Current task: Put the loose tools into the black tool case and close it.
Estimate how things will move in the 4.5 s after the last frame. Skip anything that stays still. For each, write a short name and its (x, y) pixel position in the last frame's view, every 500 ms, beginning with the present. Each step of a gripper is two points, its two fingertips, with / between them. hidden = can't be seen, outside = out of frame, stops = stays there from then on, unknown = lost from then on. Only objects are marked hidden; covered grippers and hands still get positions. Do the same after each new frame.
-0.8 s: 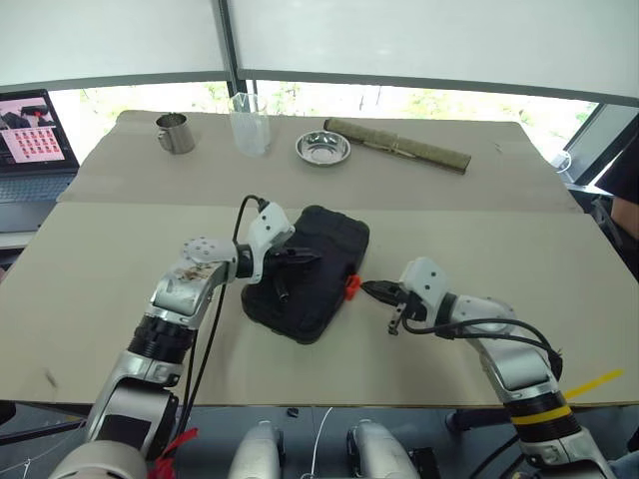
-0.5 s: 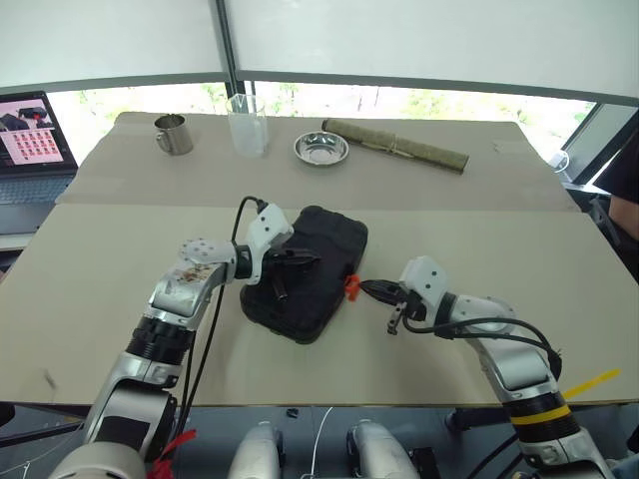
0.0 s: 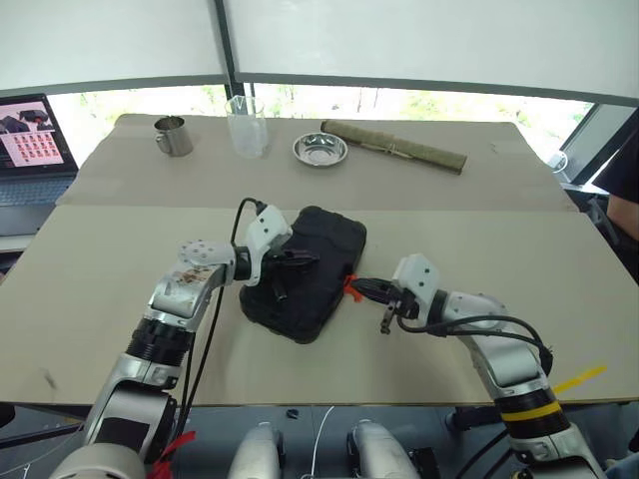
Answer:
orange tool case latch: (352, 287) (354, 288) (356, 288) (355, 287) (354, 286) (349, 285) (349, 284) (346, 284) (339, 283) (335, 284)
left gripper: (318, 258)/(316, 255) (318, 263)/(314, 260) (318, 266)/(314, 263) (318, 266)/(314, 263) (317, 267)/(313, 264) (317, 269)/(313, 266) (317, 270)/(313, 267) (315, 269)/(311, 266) (313, 271)/(309, 268) (311, 272)/(307, 269)
right gripper: (350, 285)/(351, 282) (357, 308)/(367, 287) (356, 309)/(370, 282) (353, 300)/(364, 280) (350, 299)/(361, 281) (342, 302)/(355, 277) (350, 297)/(357, 284) (352, 291)/(353, 289) (343, 290)/(344, 288) (338, 294)/(339, 292)

